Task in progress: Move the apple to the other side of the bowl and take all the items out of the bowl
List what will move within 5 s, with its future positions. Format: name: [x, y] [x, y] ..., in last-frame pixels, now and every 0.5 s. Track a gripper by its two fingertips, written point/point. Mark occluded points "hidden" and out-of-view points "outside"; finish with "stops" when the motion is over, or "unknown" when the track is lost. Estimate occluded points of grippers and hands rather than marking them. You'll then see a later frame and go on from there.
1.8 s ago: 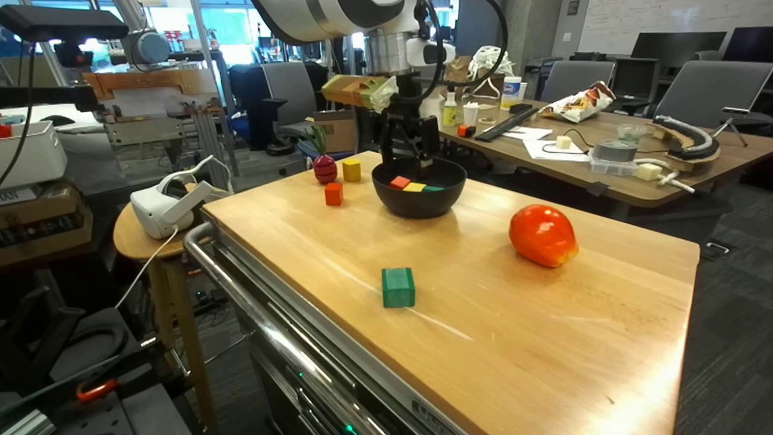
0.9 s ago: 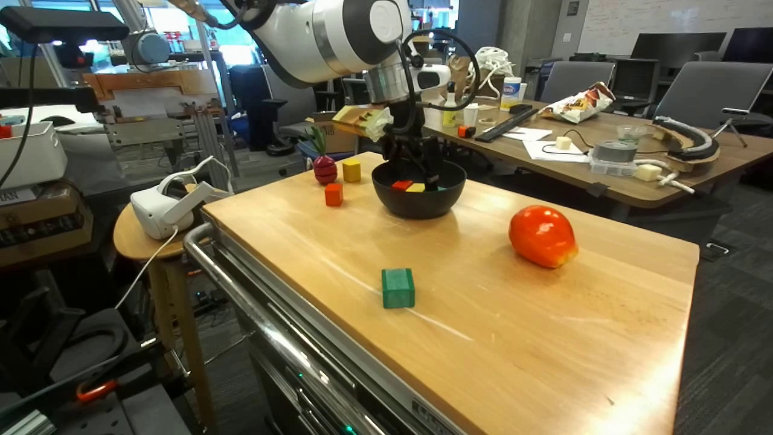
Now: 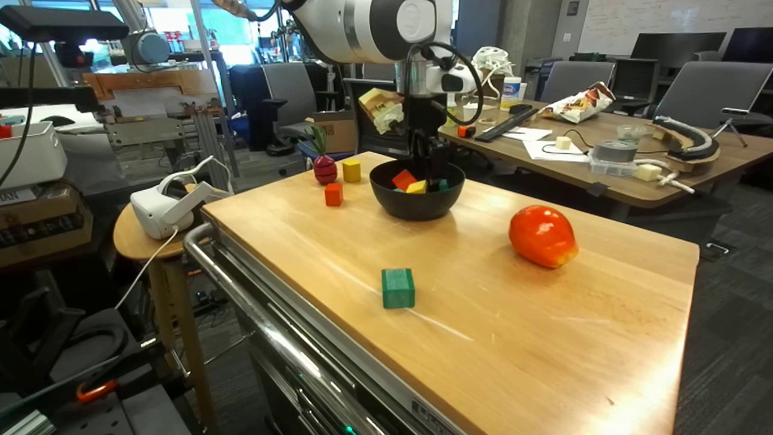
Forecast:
green hexagonal block: [438, 188] [436, 189] [431, 186] [434, 158] [430, 198] [429, 240] [433, 247] stops
gripper: [433, 195]/[419, 181] [436, 204]/[429, 195] [427, 195]/[417, 187] [446, 155]/[430, 152] [429, 215]/[417, 202] [424, 259]/[413, 243] [446, 228]/[420, 202] [450, 155]/[416, 146] [423, 173]/[396, 163] [432, 191]/[414, 184] [437, 203]/[427, 199]

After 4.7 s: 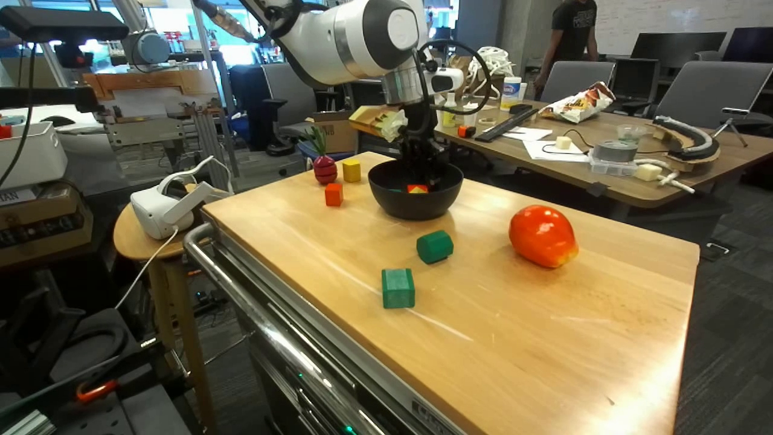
yellow rectangular block: [418, 195] [416, 196] [414, 197] [405, 201] [399, 200] [398, 185] [388, 148] [368, 154] [331, 181] [307, 231] [303, 242]
red-orange rectangular block: [415, 190] [412, 191] [408, 192] [398, 197] [393, 195] [394, 177] [382, 136] [357, 148] [319, 173] [298, 218] [296, 229]
small green cube: [396, 196] hidden hidden [383, 200] [374, 201] hidden hidden hidden hidden hidden hidden
gripper: [435, 195]/[424, 191] [438, 205]/[422, 200] [435, 200]/[405, 190] [418, 212]/[387, 200] [413, 212]/[385, 202] [419, 188]/[392, 178] [408, 141]/[380, 133] [384, 152]/[350, 152] [348, 174]/[311, 174] [324, 228]/[290, 220] [319, 238]/[285, 229]

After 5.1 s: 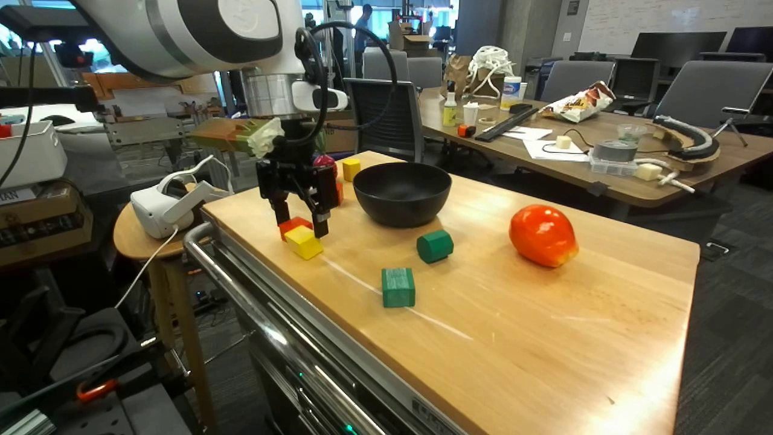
small green cube: hidden hidden hidden hidden hidden hidden hidden [393, 194] [372, 142] [305, 123] [282, 167]
gripper: [321, 236]/[286, 227] [360, 173]/[319, 172] [400, 124]/[359, 125] [400, 157]/[361, 154] [408, 194]/[371, 189] [419, 213]/[380, 211] [411, 219]/[385, 218] [404, 209]/[387, 209] [383, 139]/[367, 139] [309, 126]/[291, 125] [289, 172]/[271, 170]

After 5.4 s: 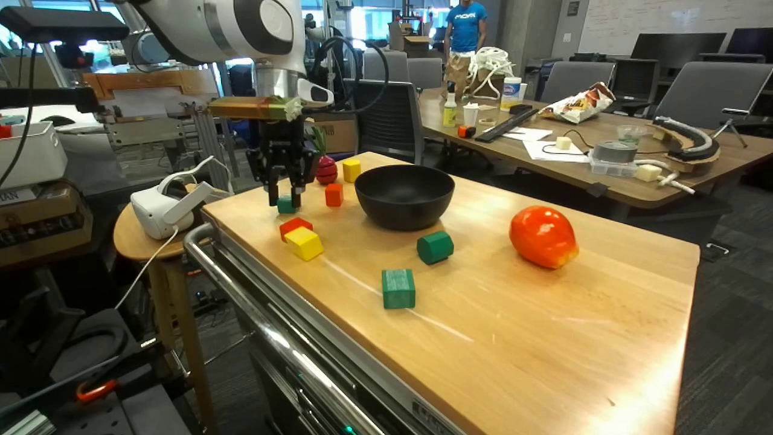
gripper: [296, 206]/[276, 205] [324, 152]/[283, 156] [387, 65]/[341, 84] [408, 80]/[362, 99] [424, 141]/[380, 154] [446, 183]/[402, 191] [447, 205]/[403, 210] [433, 208]/[397, 213] [428, 208]/[416, 210] [429, 205]/[419, 207] [451, 186]/[417, 198]

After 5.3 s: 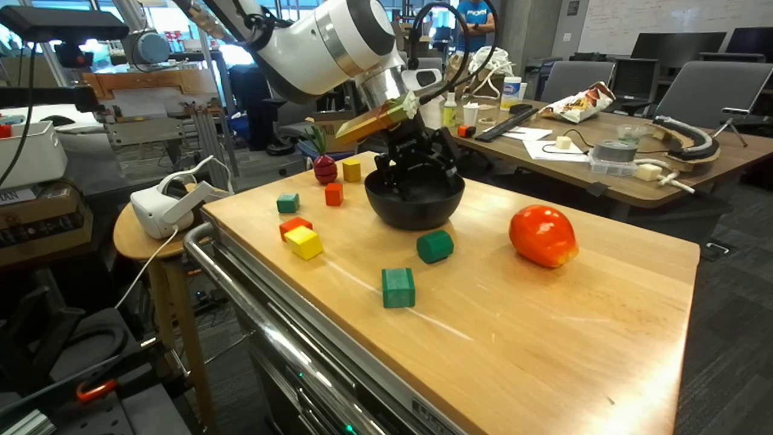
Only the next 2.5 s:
small orange cube: hidden hidden hidden [410, 176] [384, 148] [376, 154]
gripper: [452, 191]/[411, 204] [447, 213]/[407, 213] [430, 217]/[413, 215] [428, 158]/[413, 159] [386, 118]/[372, 122] [388, 159]/[375, 161]

